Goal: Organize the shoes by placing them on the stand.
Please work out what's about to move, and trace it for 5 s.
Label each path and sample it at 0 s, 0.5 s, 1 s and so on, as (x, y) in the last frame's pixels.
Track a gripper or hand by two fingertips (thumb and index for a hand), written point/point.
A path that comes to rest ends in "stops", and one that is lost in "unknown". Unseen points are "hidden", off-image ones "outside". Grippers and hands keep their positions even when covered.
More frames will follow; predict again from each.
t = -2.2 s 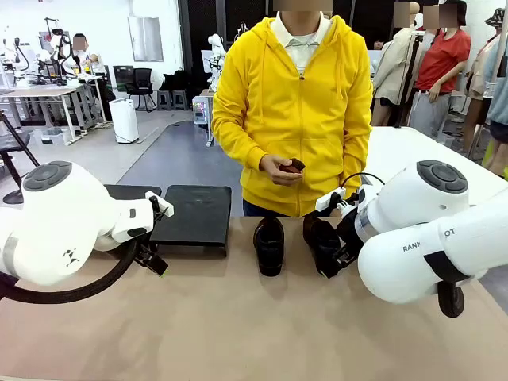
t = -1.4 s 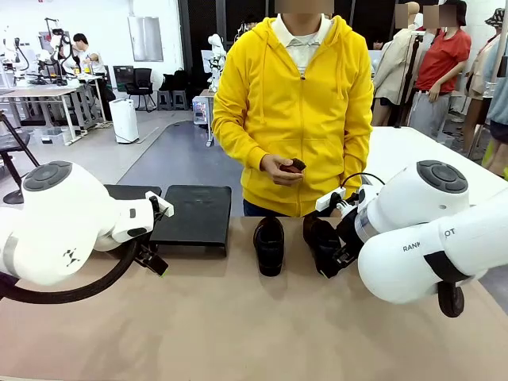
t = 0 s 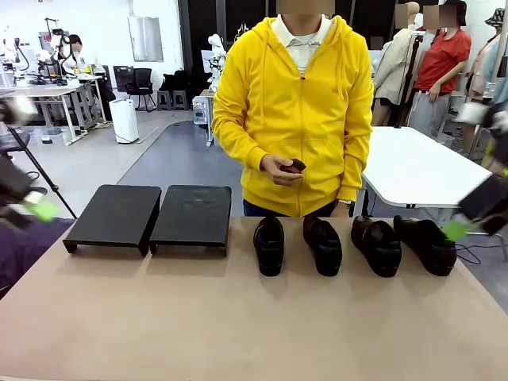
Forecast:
black leather shoe: (377, 246) (377, 246) (372, 236) (360, 210) (326, 180) (309, 170) (310, 169) (313, 167) (312, 169) (312, 172) (324, 171)
brown shoe brush: (292, 167) (292, 167) (289, 168) (280, 169) (273, 168) (278, 151) (288, 142) (289, 145) (269, 149) (271, 159) (277, 161)
hand on the left: (292, 163)/(302, 175) (292, 163)/(302, 176) (289, 164)/(299, 177) (280, 165)/(290, 178) (271, 165)/(282, 177) (278, 144)/(288, 154) (292, 137)/(301, 138) (295, 144)/(303, 139) (269, 144)/(280, 156) (268, 158)/(281, 169) (274, 161)/(287, 172)
hand on the right: (333, 220)/(341, 228) (352, 209)/(359, 216) (365, 202)/(373, 207) (370, 199)/(380, 204) (337, 170)/(347, 188) (320, 157)/(330, 180) (322, 157)/(331, 179) (325, 155)/(334, 178) (324, 157)/(333, 181) (324, 160)/(333, 184) (337, 159)/(345, 181)
robot's left gripper: (50, 217)/(29, 226) outside outside stops
robot's right gripper: (490, 234)/(455, 234) outside outside outside (435, 221)/(397, 217) (486, 206)/(449, 194) outside (499, 218)/(461, 204) (396, 212)/(363, 205) (459, 206)/(424, 196) outside/(495, 198)

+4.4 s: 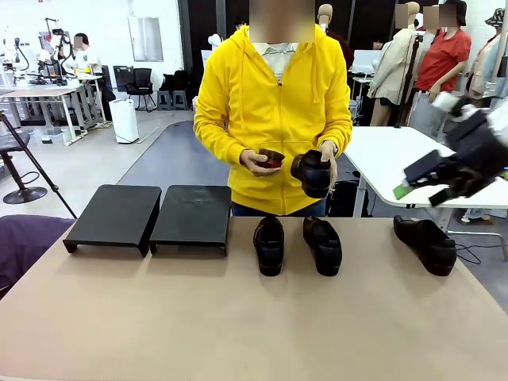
black leather shoe: (311, 173) (317, 168) (352, 182) (365, 214) (379, 247) stops
brown shoe brush: (270, 159) (275, 160) (287, 164) (287, 165) (287, 165) (283, 164) (278, 161) (274, 157) (270, 155) stops
hand on the left: (268, 158)/(280, 168) (271, 160)/(285, 171) (284, 164)/(297, 175) (283, 165)/(296, 176) (283, 165)/(294, 177) (279, 164)/(292, 176) (275, 161)/(289, 170) (271, 156)/(285, 165) (267, 154)/(280, 163) stops
hand on the right: (323, 160)/(332, 185) (329, 156)/(337, 179) (366, 171)/(375, 189) (379, 205)/(390, 219) (393, 240)/(404, 250) (349, 205)/(359, 210) (334, 210)/(342, 216) (326, 214)/(333, 221) (321, 214)/(328, 222) stops
robot's right gripper: (437, 205)/(403, 195) outside/(491, 198) outside/(479, 207) outside outside outside (368, 207)/(328, 191) (325, 220)/(287, 206) (319, 227)/(281, 219) (303, 233)/(270, 229) (297, 241)/(266, 235)

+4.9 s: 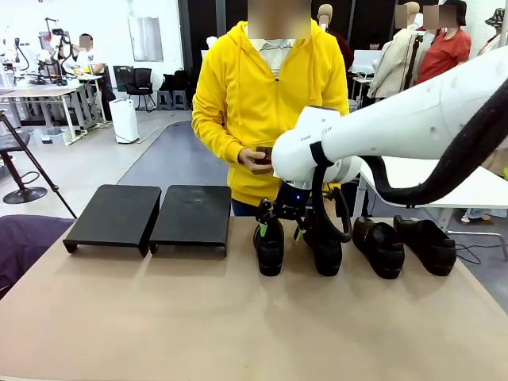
black leather shoe: (269, 246) (269, 246) (269, 246) (269, 246) (264, 243) (268, 249) (268, 271) (265, 276) (238, 305) (218, 328) (222, 329)
black leather shoe: (427, 244) (427, 244) (427, 244) (427, 244) (427, 244) (427, 244) (427, 244) (425, 240) (418, 217) (402, 196) (355, 184)
brown shoe brush: (268, 156) (272, 158) (278, 159) hidden hidden hidden hidden hidden hidden hidden hidden
hand on the left: (265, 155)/(277, 165) (270, 157)/(280, 167) (275, 159)/(285, 170) (283, 158)/(293, 169) (287, 155)/(298, 167) (287, 156)/(298, 168) (287, 159)/(298, 171) (288, 159)/(298, 171) (286, 159)/(297, 170) (284, 158)/(294, 169) (278, 156)/(289, 167)
hand on the right: (321, 213)/(329, 221) (323, 213)/(330, 221) (332, 214)/(340, 222) (357, 203)/(366, 209) (418, 204)/(426, 206) (451, 233)/(465, 240) (448, 236)/(462, 256) (443, 232)/(458, 254) (436, 207)/(449, 224) (420, 184)/(432, 198) (368, 174)/(379, 190)
robot's right gripper: (296, 240)/(264, 234) (303, 248)/(273, 242) (296, 252)/(274, 248) (286, 251)/(280, 250) (278, 247)/(277, 247) (287, 249)/(284, 249) (289, 271)/(286, 271) (282, 278)/(279, 278) (227, 328)/(225, 327) (235, 329)/(233, 329) (240, 332)/(229, 331)

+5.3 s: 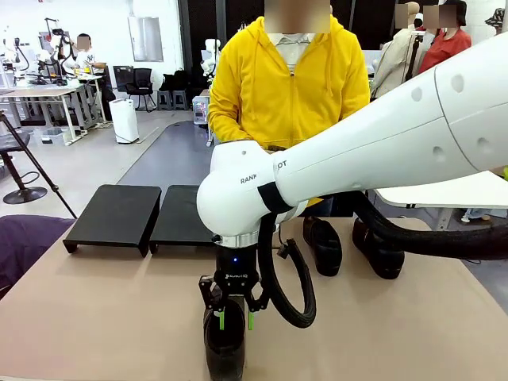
black leather shoe: (327, 176) (306, 173) (299, 170) (300, 170) (301, 170) (301, 169) (304, 167) (308, 165) stops
brown shoe brush: (278, 156) hidden (264, 155) (268, 145) (280, 143) (288, 143) (290, 139) (293, 137) (295, 138) stops
hand on the left: (275, 156)/(286, 166) (265, 154)/(278, 165) (261, 153)/(274, 164) (268, 139)/(277, 152) (280, 140)/(293, 142) (288, 143)/(305, 136) (291, 140)/(308, 134) (295, 138)/(311, 134) stops
hand on the right: (337, 167)/(348, 185) (319, 163)/(327, 183) (314, 161)/(321, 181) (315, 161)/(321, 183) (315, 161)/(321, 183) (316, 160)/(321, 183) (319, 157)/(324, 181) (324, 155)/(328, 179) stops
robot's left gripper: outside outside outside outside outside outside outside (46, 223)/(5, 238) (250, 312)/(204, 304) (277, 313)/(233, 305) (271, 318)/(227, 312)
robot's right gripper: (248, 331)/(223, 330) (261, 320)/(215, 319) (342, 285)/(288, 287) (474, 271)/(444, 259) (501, 275)/(478, 242) stops

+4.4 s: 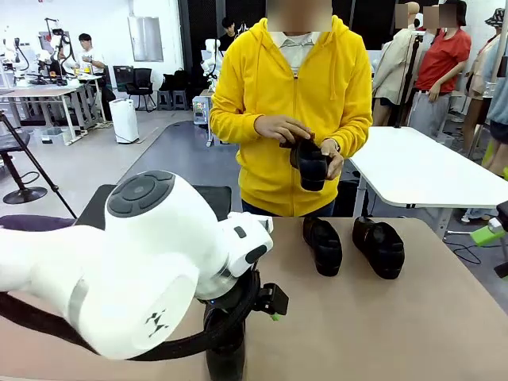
black leather shoe: (225, 330) (225, 330) (225, 330) (225, 330) (226, 332) (227, 332) (217, 318) (184, 267) (175, 248) (166, 228) (152, 214)
brown shoe brush: (295, 139) (297, 139) (299, 138) (301, 138) (303, 139) (304, 139) (304, 138) (306, 138) stops
hand on the left: (295, 141)/(312, 133) (297, 140)/(314, 133) (299, 140)/(315, 133) (300, 140)/(317, 134) (301, 141)/(318, 135) (303, 141)/(319, 136) (304, 140)/(319, 134) (304, 139)/(320, 131) (305, 137)/(320, 130) stops
robot's left gripper: (277, 312)/(234, 304) (274, 316)/(229, 309) (265, 322)/(223, 322) (269, 330)/(227, 332) (262, 334)/(236, 334) (249, 338)/(245, 338) (244, 326)/(242, 326) (202, 257)/(199, 257) (192, 260)/(190, 259) (181, 247)/(179, 247) (166, 213)/(165, 213)

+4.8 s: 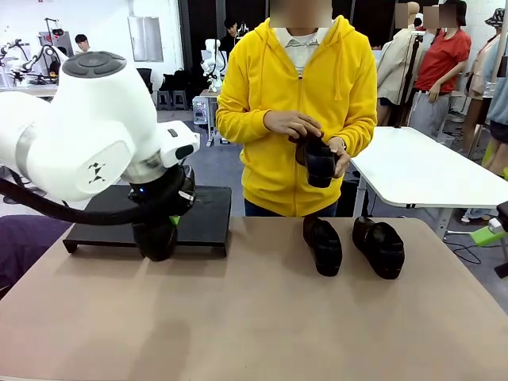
black leather shoe: (161, 216) (139, 212) (118, 207) (96, 203) (94, 205) (92, 207) (92, 209) stops
robot's left gripper: (177, 220)/(175, 220) (130, 206)/(129, 206) (101, 209)/(99, 208) (103, 209)/(101, 208) (91, 210)/(90, 209) (98, 211)/(97, 211) (102, 213)/(95, 211) (113, 216)/(91, 211) (104, 190)/(73, 183) (67, 181)/(52, 175) outside

